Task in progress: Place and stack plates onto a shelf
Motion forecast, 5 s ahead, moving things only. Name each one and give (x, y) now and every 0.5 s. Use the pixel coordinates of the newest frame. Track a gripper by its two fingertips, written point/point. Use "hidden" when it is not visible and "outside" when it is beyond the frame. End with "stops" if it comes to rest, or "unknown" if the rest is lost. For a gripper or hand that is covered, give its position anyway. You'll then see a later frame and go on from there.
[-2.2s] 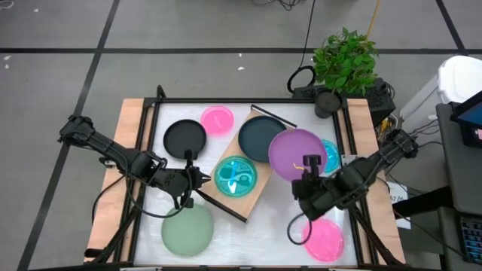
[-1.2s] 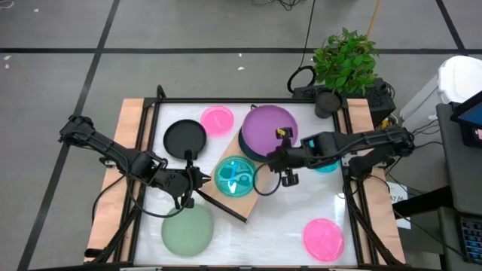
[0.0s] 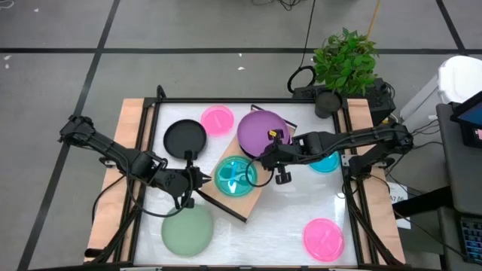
robot's left gripper: (211, 177)/(211, 179) (211, 177)/(211, 179) (211, 177)/(211, 179) (210, 177)/(210, 179) (206, 149)/(206, 150) (203, 128)/(203, 130) (208, 122)/(208, 124) (206, 127)/(206, 129) (213, 126)/(213, 135) (218, 127)/(216, 140) (219, 127)/(216, 140)
robot's right gripper: (266, 158)/(266, 157) (266, 160)/(265, 156) (268, 161)/(268, 155) (274, 179)/(274, 171) (279, 190)/(279, 182) (284, 185)/(284, 178) (291, 179)/(292, 172) (289, 177)/(290, 171) (287, 173)/(288, 167) (286, 170)/(287, 163) (286, 170)/(287, 163)

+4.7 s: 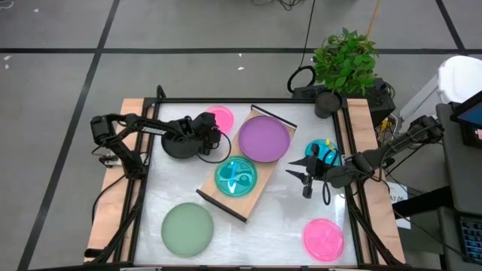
translucent pink plate: (217, 120) (217, 120) (217, 120) (217, 120) (219, 120) (219, 114) (216, 107) (217, 113) (220, 118) (227, 139) (232, 159)
robot's left gripper: (218, 127)/(216, 140) (219, 128)/(216, 139) (217, 131)/(215, 137) (215, 131)/(214, 135) (215, 134)/(215, 134) (217, 127)/(217, 127) (213, 123)/(213, 124) (213, 131)/(213, 131) (215, 134)/(215, 134) (216, 156)/(216, 157) (223, 186)/(223, 186)

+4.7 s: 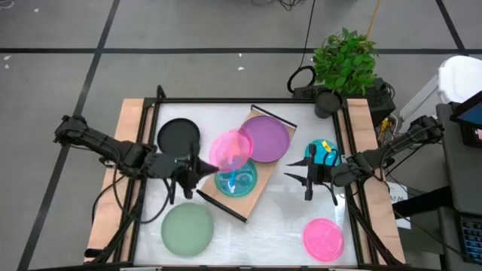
translucent pink plate: (230, 151) (233, 165) (234, 177) stops
robot's left gripper: (219, 169)/(219, 170) (224, 192)/(224, 193) (219, 192)/(219, 192) (218, 188)/(218, 189) (219, 188)/(219, 189) (222, 186)/(220, 192) (222, 185)/(220, 191) stops
robot's right gripper: (284, 172)/(285, 166) (284, 172)/(285, 166) (284, 175)/(285, 169) (284, 175)/(285, 169) (284, 175)/(285, 168) (284, 175)/(285, 168) (286, 181)/(286, 174) (289, 201)/(288, 194) (299, 230)/(299, 223) (310, 234)/(310, 227) (322, 226)/(322, 219)

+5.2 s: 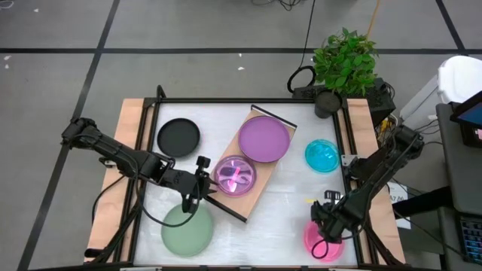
translucent pink plate: (323, 240) (323, 240) (323, 242) (321, 244) (314, 242) (296, 227) (278, 206) (267, 184) (250, 173) (241, 173) (235, 175)
robot's left gripper: (218, 185)/(216, 191) (218, 185)/(216, 191) (218, 185)/(216, 191) (218, 185)/(216, 191) (218, 185)/(216, 191) (217, 185)/(215, 191) (213, 183)/(211, 189) (211, 181)/(209, 187) (207, 178)/(205, 184) (204, 172)/(203, 178) (203, 172)/(202, 178)
robot's right gripper: (326, 222)/(327, 216) (325, 222)/(326, 216) (326, 223)/(326, 220) (326, 228)/(326, 228) (321, 225)/(321, 225) (306, 213)/(306, 213) (292, 194)/(292, 194) (280, 172)/(280, 172) (263, 162)/(263, 162) (254, 159)/(254, 159) (252, 161)/(252, 160)

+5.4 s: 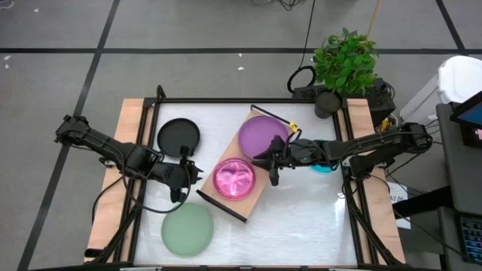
light green plate: (187, 230) (187, 230) (187, 230) (187, 230) (187, 230) (184, 231) (179, 238) (181, 244) (188, 240) (205, 207) (228, 156)
robot's left gripper: (203, 172)/(202, 178) (197, 173)/(197, 179) (181, 193)/(180, 198) (173, 210)/(173, 215) (171, 204)/(173, 215) (172, 203)/(174, 211) (174, 212)/(174, 213) (179, 221)/(179, 221) (187, 212)/(187, 213) (204, 176)/(204, 177) (217, 126)/(217, 127)
robot's right gripper: (251, 162)/(252, 158) (258, 170)/(258, 165) (270, 184)/(269, 177) (273, 186)/(272, 179) (273, 184)/(273, 177) (274, 184)/(273, 177) (274, 184)/(273, 177) (274, 182)/(273, 175) stops

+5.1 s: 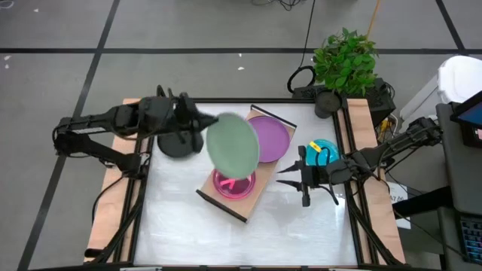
light green plate: (233, 146) (259, 130) (267, 120) (267, 126) (265, 129) (262, 132) (263, 136) stops
robot's left gripper: (219, 119)/(219, 119) (242, 106)/(242, 106) (250, 101)/(250, 101) (250, 107)/(250, 108) (248, 110)/(248, 111) (246, 111)/(246, 113) (244, 109)/(247, 113) (222, 112)/(225, 117) (211, 129)/(213, 135) (207, 145)/(208, 150) (206, 147)/(207, 153)
robot's right gripper: (276, 180)/(276, 173) (277, 184)/(276, 177) (280, 191)/(279, 184) (280, 191)/(279, 184) (280, 191)/(279, 184) (280, 191)/(279, 184) (280, 191)/(279, 184) (283, 187)/(282, 181) (289, 184)/(290, 178) (298, 169)/(300, 164) (307, 165)/(312, 160)

